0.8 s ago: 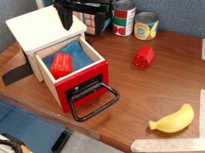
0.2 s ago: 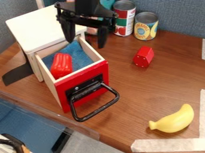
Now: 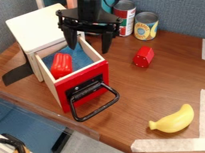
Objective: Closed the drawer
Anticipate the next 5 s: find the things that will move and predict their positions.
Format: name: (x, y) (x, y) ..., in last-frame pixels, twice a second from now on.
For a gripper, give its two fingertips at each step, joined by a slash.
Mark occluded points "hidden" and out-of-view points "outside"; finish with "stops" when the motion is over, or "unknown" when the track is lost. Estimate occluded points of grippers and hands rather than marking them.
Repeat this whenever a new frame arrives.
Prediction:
wooden drawer with red front: (74, 77) (74, 77) (74, 77) (74, 77) (74, 77) (74, 77) (71, 72) (66, 66) (62, 60) (58, 55) (55, 51)
black robot gripper: (73, 49)/(104, 53) (76, 67)/(109, 65) (86, 91)/(118, 85) (92, 115)/(121, 102) (97, 127)/(124, 111) (100, 134)/(124, 118) (94, 128)/(117, 112) (86, 118)/(109, 103) (79, 108)/(101, 94) (71, 100)/(93, 87) (64, 95)/(86, 83)

